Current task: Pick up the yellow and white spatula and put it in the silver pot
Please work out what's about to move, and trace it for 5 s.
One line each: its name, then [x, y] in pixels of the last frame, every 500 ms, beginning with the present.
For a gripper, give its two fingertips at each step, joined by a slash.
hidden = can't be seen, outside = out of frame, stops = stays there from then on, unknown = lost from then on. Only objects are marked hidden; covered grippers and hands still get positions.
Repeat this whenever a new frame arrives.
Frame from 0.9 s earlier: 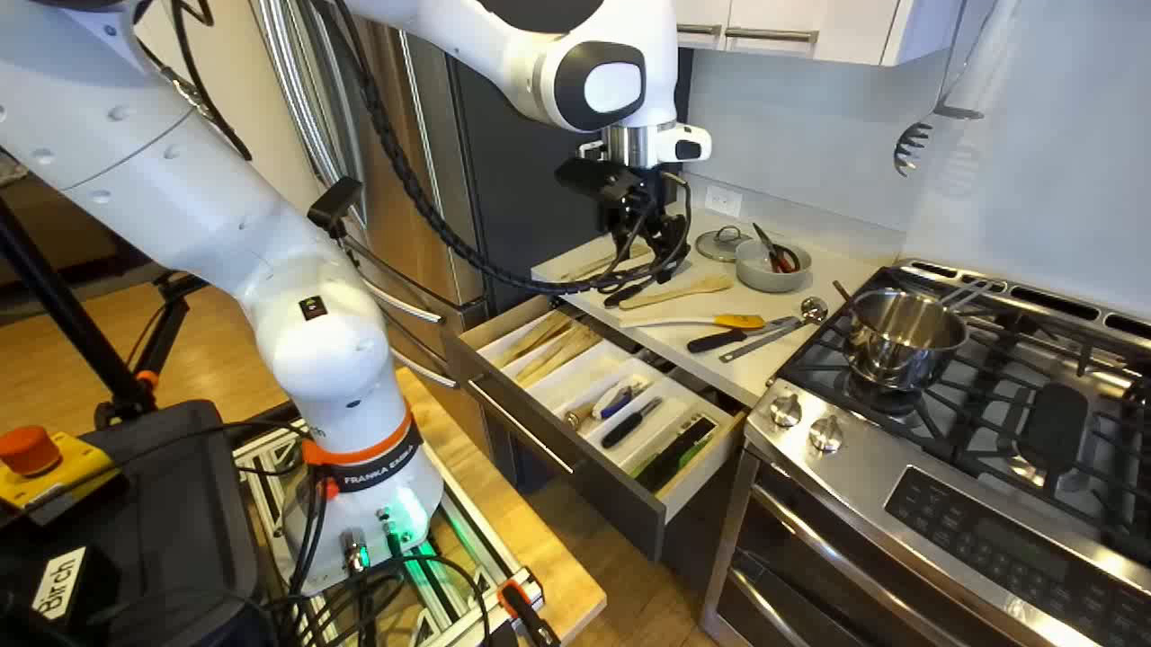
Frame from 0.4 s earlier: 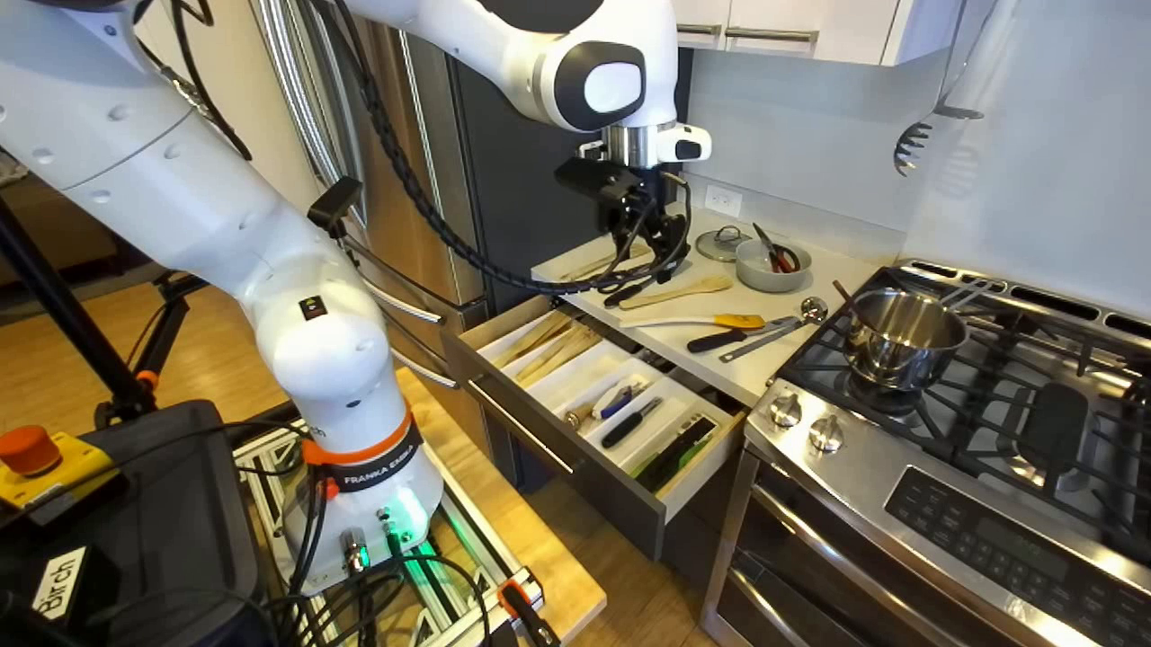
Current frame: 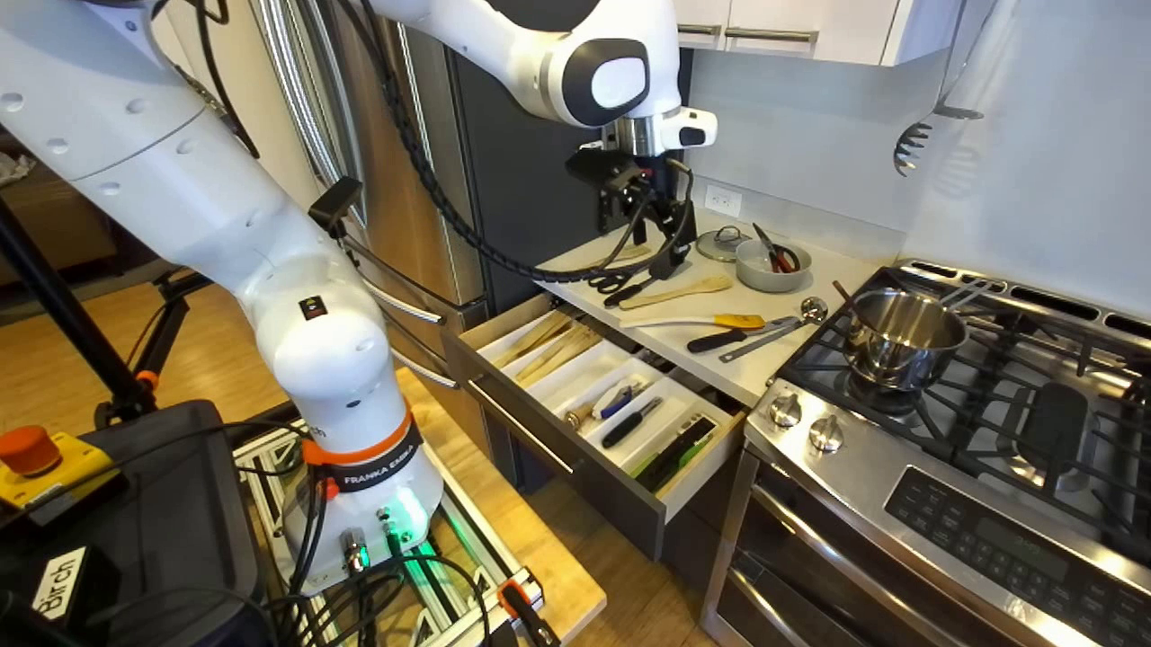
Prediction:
yellow and white spatula: [700, 322] [700, 322] [700, 322] [700, 322] [700, 322] [700, 321] [708, 303] [729, 263] [752, 232] [783, 219] [829, 226]
gripper: [679, 264]/[644, 245] [682, 252]/[654, 235] [683, 264]/[658, 247] [671, 292]/[657, 270] [677, 314]/[669, 300] [682, 326]/[674, 313] [688, 316]/[686, 313] [716, 264]/[714, 258] [720, 246]/[718, 240] [752, 224]/[753, 216] [805, 220]/[811, 212]

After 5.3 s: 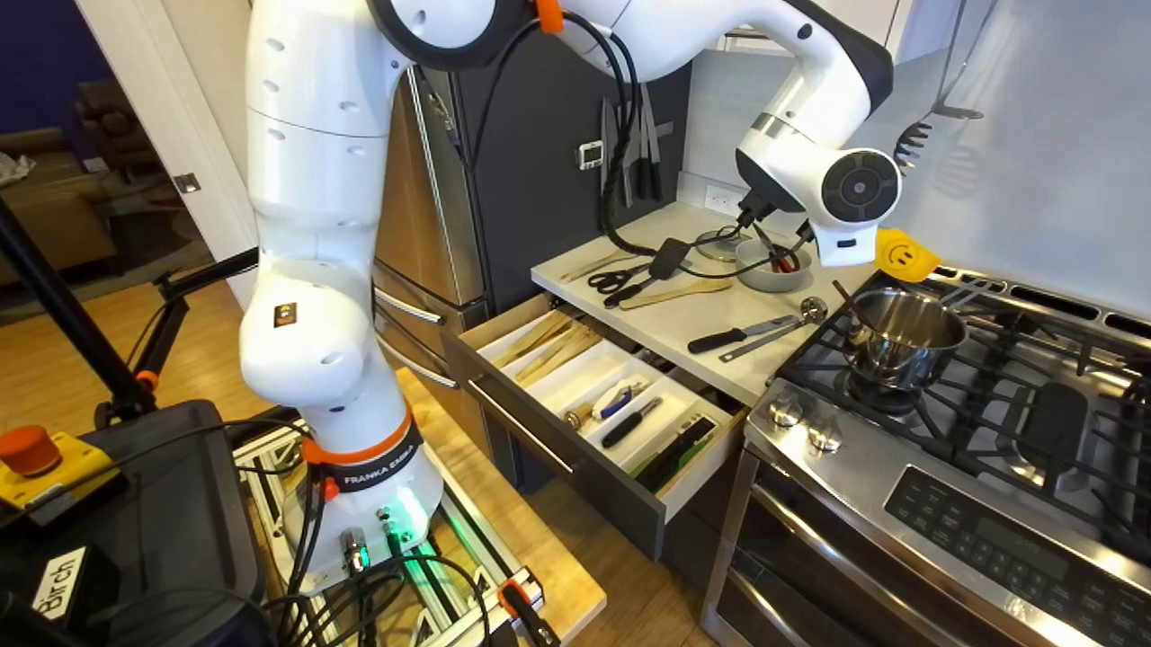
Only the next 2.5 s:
yellow and white spatula: [860, 230] [867, 217] [874, 205] [870, 221] [865, 238] [861, 253]
gripper: [824, 212]/[831, 204] [836, 188]/[845, 181] [861, 187]/[872, 183] [891, 205]/[903, 203] [874, 211]/[918, 202] [811, 207]/[861, 180]

